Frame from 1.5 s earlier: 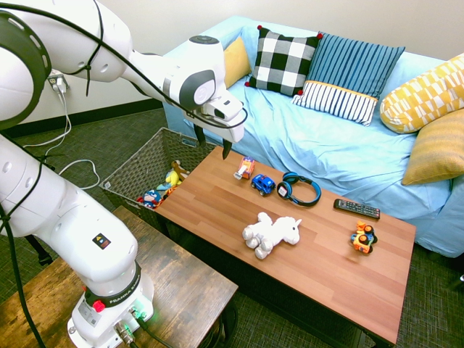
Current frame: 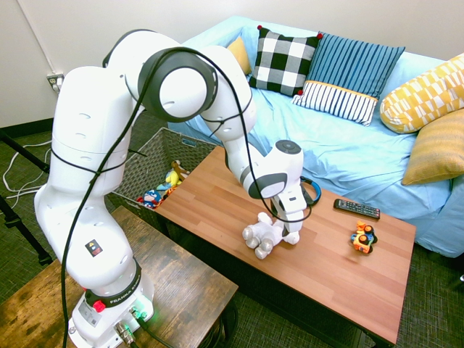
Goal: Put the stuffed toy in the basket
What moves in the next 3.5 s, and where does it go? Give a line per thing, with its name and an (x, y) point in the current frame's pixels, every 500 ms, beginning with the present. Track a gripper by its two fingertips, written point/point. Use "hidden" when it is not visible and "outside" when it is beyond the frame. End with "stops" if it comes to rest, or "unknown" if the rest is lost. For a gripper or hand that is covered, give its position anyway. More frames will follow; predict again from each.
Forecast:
white stuffed unicorn: (270, 234) (270, 234) (270, 234) (266, 226) (253, 178) (211, 140) (182, 127) (157, 130)
gripper: (285, 235)/(275, 217) (283, 245)/(274, 227) (282, 244)/(274, 228) (277, 232)/(272, 223) (265, 173)/(263, 171) (224, 141)/(222, 139) (188, 117)/(186, 116) (166, 133)/(164, 132)

